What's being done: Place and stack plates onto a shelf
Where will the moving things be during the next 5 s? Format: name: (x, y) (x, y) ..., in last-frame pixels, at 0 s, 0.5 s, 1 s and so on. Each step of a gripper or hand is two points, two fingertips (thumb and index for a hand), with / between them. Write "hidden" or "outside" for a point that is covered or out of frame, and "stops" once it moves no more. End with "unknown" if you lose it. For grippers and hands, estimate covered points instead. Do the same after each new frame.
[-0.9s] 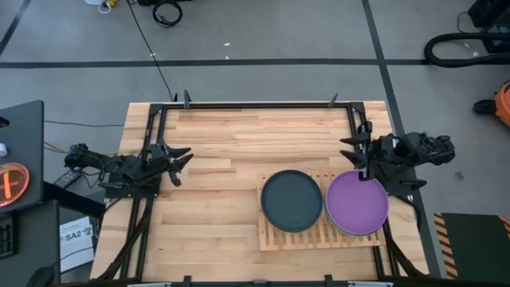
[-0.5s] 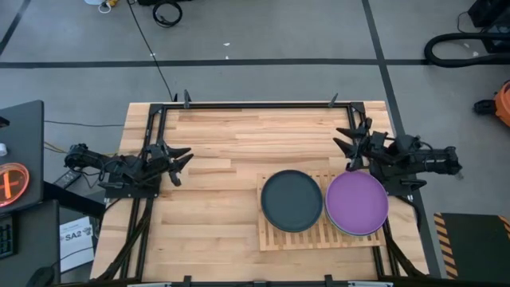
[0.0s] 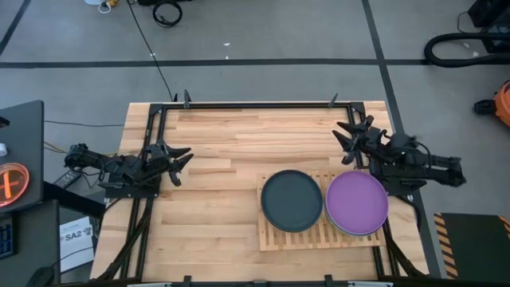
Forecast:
robot's left gripper: (192, 149)/(194, 154) (192, 149)/(194, 154) (192, 149)/(194, 154) (192, 149)/(194, 154) (194, 156)/(196, 161) (196, 152)/(197, 157) (200, 157)/(200, 163) stops
robot's right gripper: (333, 130)/(336, 122) (327, 138)/(330, 131) (319, 148)/(321, 141) (316, 155)/(317, 148) stops

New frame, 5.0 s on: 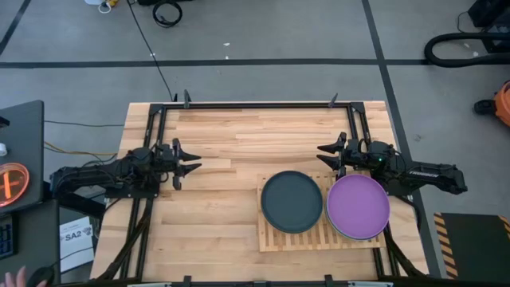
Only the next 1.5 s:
human hand: (45, 281)/(24, 267) (45, 285)/(39, 269) (44, 285)/(39, 274) (43, 285)/(38, 277)

